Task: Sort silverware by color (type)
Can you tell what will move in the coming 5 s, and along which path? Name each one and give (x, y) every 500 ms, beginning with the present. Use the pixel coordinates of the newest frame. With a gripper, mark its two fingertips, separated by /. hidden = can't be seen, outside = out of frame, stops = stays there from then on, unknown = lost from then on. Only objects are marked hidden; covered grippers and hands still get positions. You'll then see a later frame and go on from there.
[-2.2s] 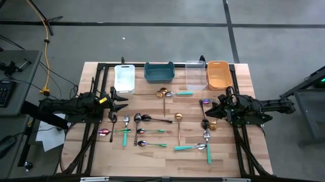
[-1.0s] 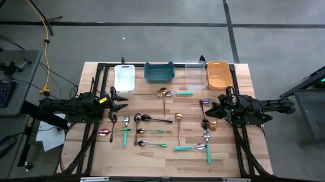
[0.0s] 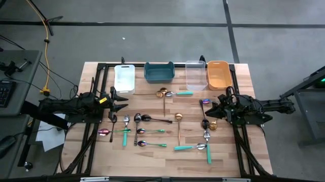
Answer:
robot's right gripper: (206, 115)/(205, 114) (206, 115)/(205, 114) (206, 115)/(205, 114) (206, 115)/(205, 114) (206, 115)/(205, 114) (206, 115)/(204, 113) (205, 110)/(203, 109) (206, 105)/(205, 104) (206, 98)/(205, 96) (199, 101)/(200, 99) (203, 109)/(206, 107)

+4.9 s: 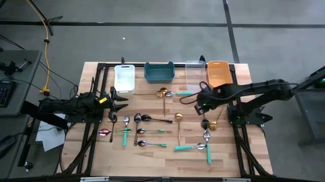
black spoon: (204, 115) (204, 115) (204, 115) (203, 114) (200, 110) (198, 106) (192, 101) (186, 98) (187, 102) stops
robot's right gripper: (203, 108)/(206, 106) (203, 109)/(207, 107) (201, 111)/(207, 110) (200, 112)/(206, 110) (202, 111)/(202, 111) (194, 106)/(194, 106) (187, 95)/(187, 95) (184, 96)/(184, 96) (184, 99)/(184, 99) stops

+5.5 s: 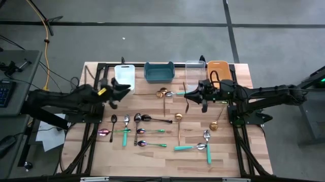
black spoon: (186, 99) (186, 99) (193, 83) (213, 71) (222, 71) (220, 73) (219, 74) stops
robot's left gripper: (132, 86)/(132, 90) (146, 83)/(147, 87) (141, 80)/(142, 84) (136, 77)/(137, 82) (136, 77)/(137, 81) (136, 77)/(137, 81) (136, 76)/(137, 80) (135, 74)/(136, 79) (136, 81)/(137, 86) (137, 82)/(137, 86) (138, 88)/(139, 92)
robot's right gripper: (184, 96)/(184, 96) (185, 96)/(185, 96) (185, 83)/(185, 83) (216, 64)/(216, 64) (224, 69)/(225, 69) (220, 68)/(220, 68) (219, 72)/(220, 71) (214, 69)/(217, 68) (193, 85)/(194, 83) (190, 89)/(190, 87) (190, 89)/(190, 87)

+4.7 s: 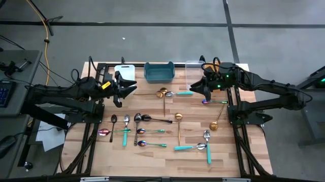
black spoon: (137, 128) (137, 128) (137, 128) (136, 128) (136, 127) (135, 127) (135, 122) (142, 100) (156, 77) (165, 83) (166, 83)
robot's left gripper: (137, 82)/(137, 86) (131, 107)/(132, 110) (130, 112)/(133, 114) (131, 122)/(135, 123) (136, 125)/(140, 126) (134, 125)/(138, 126) (135, 122)/(135, 122) (143, 92)/(143, 93) (160, 76)/(160, 76) (168, 82)/(168, 82) (170, 82)/(170, 82)
robot's right gripper: (190, 89)/(190, 87) (190, 89)/(190, 87) (189, 84)/(191, 82) (190, 84)/(191, 83) (190, 85)/(191, 83) (190, 85)/(192, 83) (190, 85)/(192, 83) (189, 84)/(190, 82) (181, 89)/(181, 86) (170, 92)/(169, 89) (166, 91)/(166, 88)

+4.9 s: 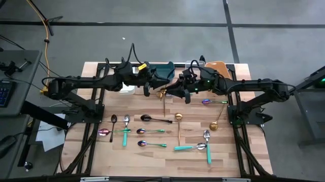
black spoon: (167, 83) (166, 83) (167, 83) (168, 83) (183, 81) (201, 78) (213, 76) (214, 71) (217, 70) (217, 72) (216, 74)
robot's left gripper: (170, 82)/(170, 82) (169, 81)/(169, 81) (170, 79)/(169, 79) (171, 81)/(171, 81) (169, 79)/(169, 81) (150, 74)/(150, 77) (147, 79)/(148, 81) (140, 74)/(140, 76) stops
robot's right gripper: (166, 91)/(166, 88) (167, 84)/(168, 81) (166, 88)/(166, 85) (165, 87)/(165, 84) (168, 87)/(168, 87) (196, 81)/(196, 81) (211, 78)/(211, 78) (209, 72)/(210, 72) (217, 67)/(217, 67) (216, 72)/(216, 72) (215, 75)/(215, 75)

